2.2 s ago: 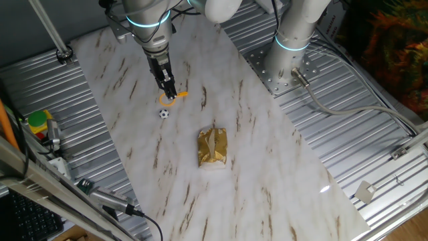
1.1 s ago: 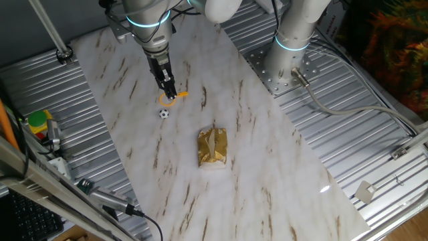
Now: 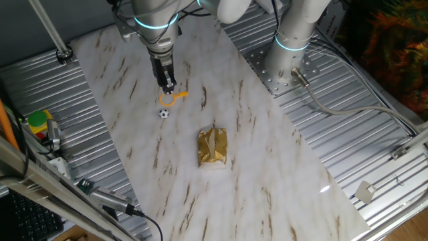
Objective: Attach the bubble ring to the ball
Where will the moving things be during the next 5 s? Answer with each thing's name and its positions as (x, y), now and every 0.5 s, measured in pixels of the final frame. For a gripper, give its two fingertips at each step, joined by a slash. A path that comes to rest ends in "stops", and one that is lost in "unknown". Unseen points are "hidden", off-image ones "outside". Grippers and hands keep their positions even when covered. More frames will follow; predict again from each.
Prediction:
gripper: (168, 95)/(163, 84) (167, 91)/(166, 88) (167, 91)/(165, 88) (167, 91)/(165, 88) (167, 91)/(165, 88) (168, 90)/(167, 87) (175, 82)/(175, 82) (174, 84)/(174, 84) (171, 86)/(171, 86) (171, 89)/(171, 89) (172, 91)/(172, 91)

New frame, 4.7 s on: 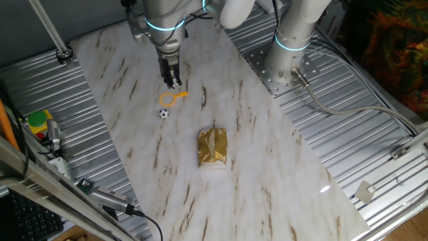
gripper: (171, 89)/(171, 89) (173, 91)/(173, 91) (174, 90)/(174, 90) (175, 89)/(175, 89) (176, 89)/(176, 89) (176, 91)/(176, 91) (177, 91)/(177, 91) (179, 91)/(179, 91) stops

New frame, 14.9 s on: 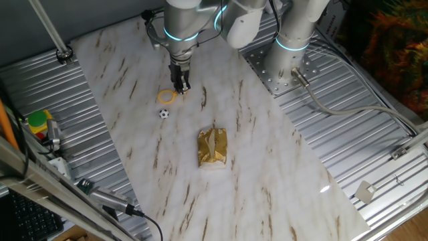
orange bubble ring with handle: (172, 95) (172, 92) (170, 95) (169, 96) (169, 99) (169, 103) (169, 106) (168, 108) stops
gripper: (180, 96)/(179, 93) (179, 92)/(178, 90) (178, 95)/(177, 92) (178, 93)/(176, 91) (176, 98)/(175, 96) (177, 100)/(176, 98) (177, 104)/(176, 102) (176, 107)/(175, 104) stops

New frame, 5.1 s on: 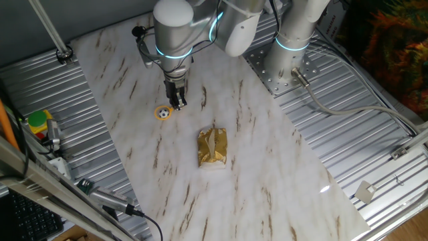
gripper: (176, 110)/(175, 108) (177, 111)/(176, 109) (177, 112)/(176, 109) (177, 112)/(176, 110) (177, 112)/(176, 110) (177, 112)/(176, 110) (177, 112)/(176, 110) (177, 112)/(176, 110) (177, 113)/(175, 109) (177, 112)/(175, 108) (175, 101)/(173, 97)

